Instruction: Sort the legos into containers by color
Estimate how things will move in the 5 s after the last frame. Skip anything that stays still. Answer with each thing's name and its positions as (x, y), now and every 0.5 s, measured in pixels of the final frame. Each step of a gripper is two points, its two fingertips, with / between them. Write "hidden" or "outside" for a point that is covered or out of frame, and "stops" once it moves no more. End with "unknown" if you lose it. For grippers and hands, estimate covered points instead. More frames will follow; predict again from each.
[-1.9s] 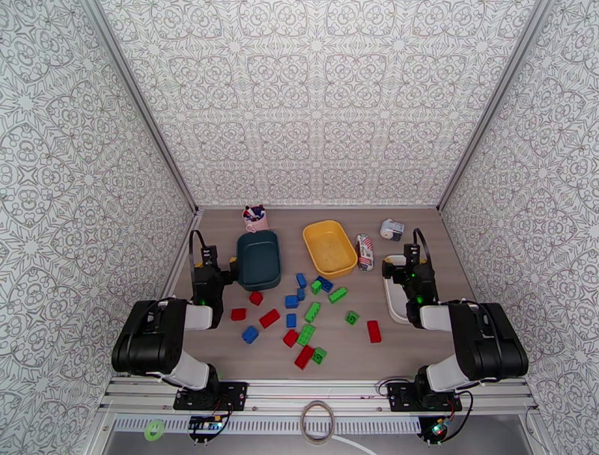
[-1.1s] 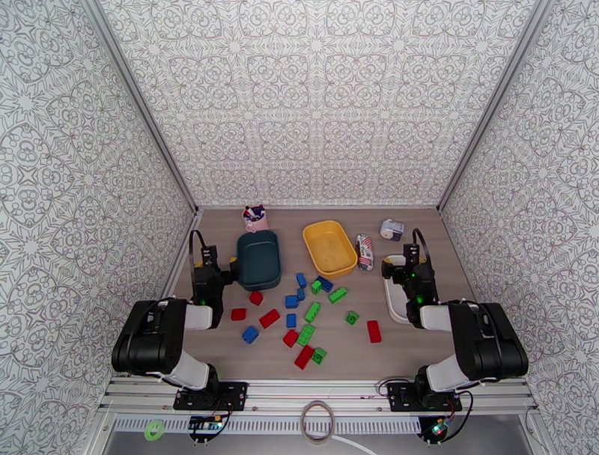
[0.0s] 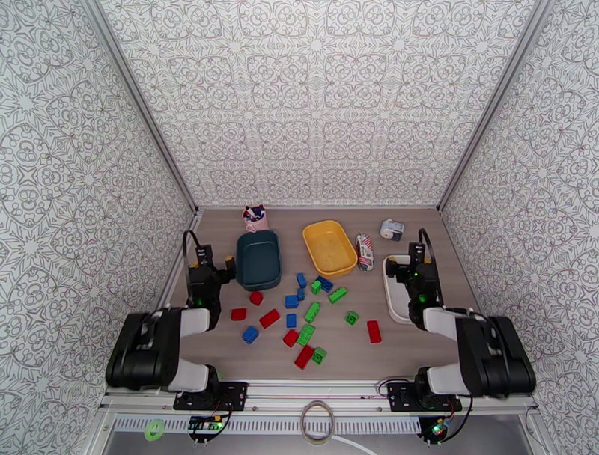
long red brick: (373, 331) (373, 331) (373, 331) (373, 331) (374, 331) (375, 330) (379, 320) (394, 304) (398, 300) (402, 297) (402, 297)
left gripper: (193, 265)/(229, 257) (186, 260)/(221, 252) (251, 285)/(276, 277) (299, 303)/(315, 290) (307, 305)/(320, 289) (307, 302)/(320, 285) (320, 286)/(333, 269) (339, 276)/(350, 260) (344, 278)/(354, 261) (348, 280)/(358, 263) (307, 289)/(321, 272)
right gripper: (391, 259)/(428, 260) (403, 258)/(439, 265) (385, 287)/(414, 298) (368, 313)/(395, 323) (365, 328)/(390, 333) (368, 329)/(383, 331) (372, 317)/(386, 321) (388, 298)/(402, 306) (394, 287)/(412, 298) (400, 275)/(422, 290) (365, 289)/(389, 299)

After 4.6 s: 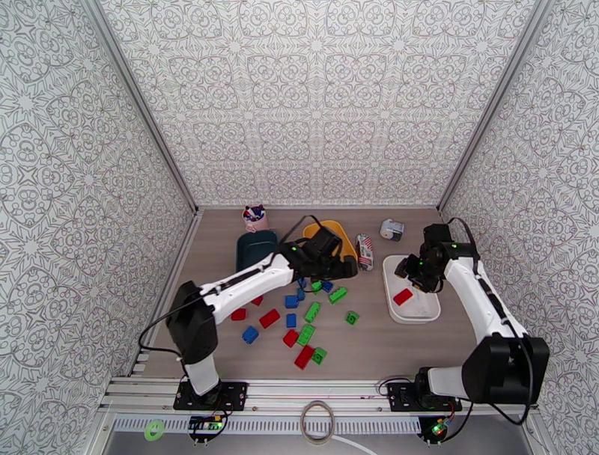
long red brick: (304, 357) (304, 357) (304, 357) (304, 357) (304, 356) (303, 353) (303, 351) (310, 345) (343, 312) (397, 296) (412, 296)
small green brick: (319, 356) (319, 356) (319, 356) (320, 355) (321, 354) (320, 348) stops
left gripper: (342, 276)/(351, 260) (299, 292)/(314, 275) (259, 337)/(280, 318) (238, 334)/(261, 307) (221, 332)/(246, 298) (221, 333)/(245, 299) (222, 333)/(245, 300) (230, 328)/(253, 297) (268, 308)/(293, 286) (339, 291)/(355, 273) (350, 288)/(363, 271)
right gripper: (398, 274)/(419, 289) (357, 292)/(381, 301) (310, 330)/(338, 330) (295, 349)/(326, 350) (284, 363)/(316, 363) (289, 355)/(313, 355) (295, 349)/(312, 348) (302, 343)/(319, 343) (336, 309)/(351, 312) (391, 290)/(405, 298) (404, 280)/(423, 293)

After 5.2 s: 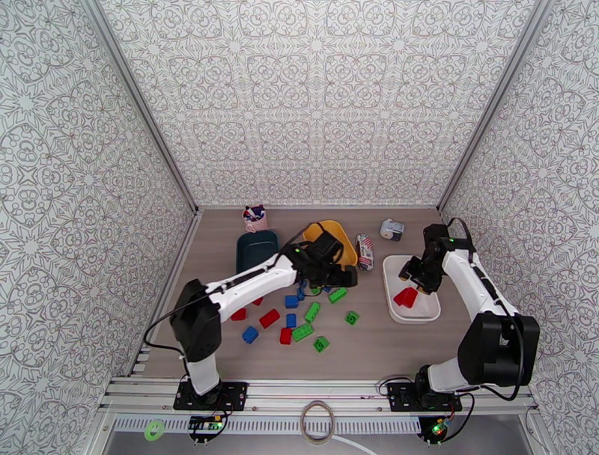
small red brick: (285, 336) hidden hidden hidden hidden hidden hidden (373, 281) (403, 289) hidden hidden
left gripper: (341, 287)/(353, 271) (318, 308)/(332, 294) (295, 328)/(311, 317) (277, 344)/(294, 335) (279, 341)/(292, 336) (283, 330)/(295, 327) (304, 304)/(315, 299) (369, 285)/(376, 276) (389, 286)/(408, 272) (357, 281)/(373, 267) (325, 275)/(339, 261)
right gripper: (402, 276)/(425, 292) (375, 287)/(400, 298) (348, 298)/(374, 305) (326, 306)/(354, 310) (327, 306)/(355, 310) (338, 296)/(364, 303) (356, 283)/(378, 293) (401, 275)/(424, 294) (416, 281)/(438, 304) (397, 279)/(420, 300) (378, 278)/(402, 295)

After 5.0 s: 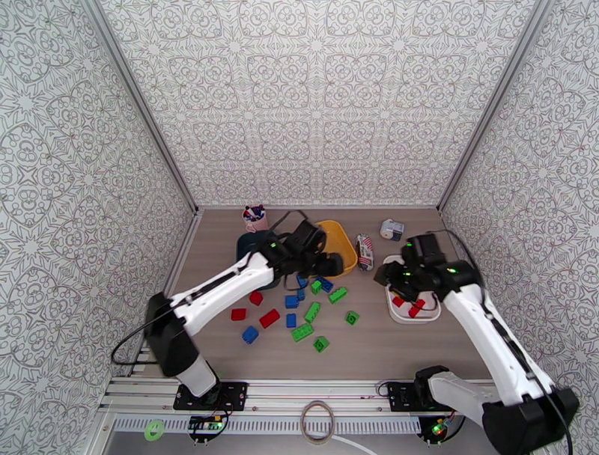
long red brick: (270, 318) (270, 318) (270, 318) (271, 319) (275, 318) (302, 306) (347, 295) (375, 303) (403, 310) (408, 312) (408, 312)
left gripper: (325, 275)/(339, 261) (262, 314)/(283, 306) (259, 321)/(282, 320) (262, 319)/(280, 320) (268, 316)/(282, 318) (296, 304)/(309, 304) (336, 289)/(350, 284) (352, 284)/(369, 276) (368, 280)/(387, 268) (320, 275)/(335, 262) (246, 309)/(268, 301)
right gripper: (378, 278)/(402, 295) (319, 298)/(347, 302) (322, 302)/(351, 307) (325, 303)/(354, 308) (334, 298)/(361, 304) (357, 281)/(381, 294) (381, 269)/(403, 289) (389, 271)/(410, 291) (397, 272)/(417, 294) (366, 274)/(388, 291) (308, 302)/(336, 305)

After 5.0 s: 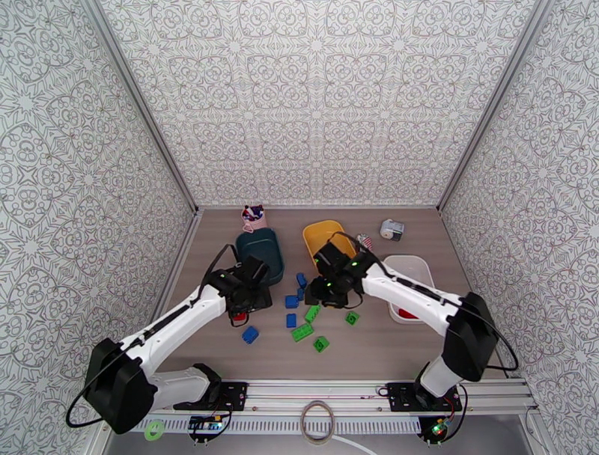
left gripper: (246, 309)/(268, 301) (246, 303)/(266, 300) (249, 302)/(263, 299) (265, 302)/(277, 299) (283, 304)/(295, 300) (328, 299)/(343, 293) (391, 291)/(412, 280) (378, 282)/(398, 271) (294, 286)/(314, 276) (231, 315)/(257, 300) (229, 319)/(256, 304)
right gripper: (308, 302)/(336, 305) (307, 304)/(335, 307) (311, 303)/(340, 307) (329, 292)/(356, 300) (351, 278)/(374, 290) (378, 274)/(400, 291) (409, 277)/(431, 299) (402, 271)/(425, 295) (351, 271)/(374, 285) (287, 300)/(315, 299) (287, 300)/(315, 299)

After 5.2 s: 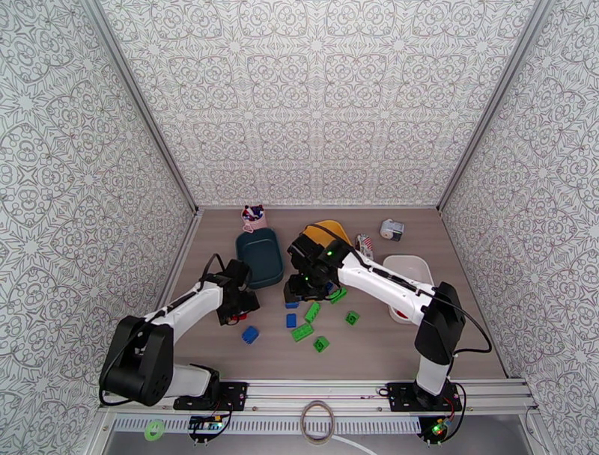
small red brick: (239, 315) (239, 315) hidden hidden hidden hidden (399, 305) stops
left gripper: (228, 320)/(256, 306) (233, 318)/(247, 312) (250, 312)/(263, 306) (266, 306)/(279, 300) (303, 298)/(318, 291) (345, 291)/(364, 282) (387, 284)/(409, 272) (351, 291)/(371, 280) (315, 299)/(332, 288) (279, 307)/(294, 296) (275, 311)/(290, 299)
right gripper: (287, 300)/(315, 299) (287, 299)/(315, 298) (310, 282)/(337, 286) (333, 266)/(358, 274) (360, 265)/(384, 277) (388, 267)/(410, 284) (416, 270)/(437, 291) (391, 286)/(414, 304) (365, 303)/(390, 317) (340, 319)/(367, 330) (338, 318)/(363, 328)

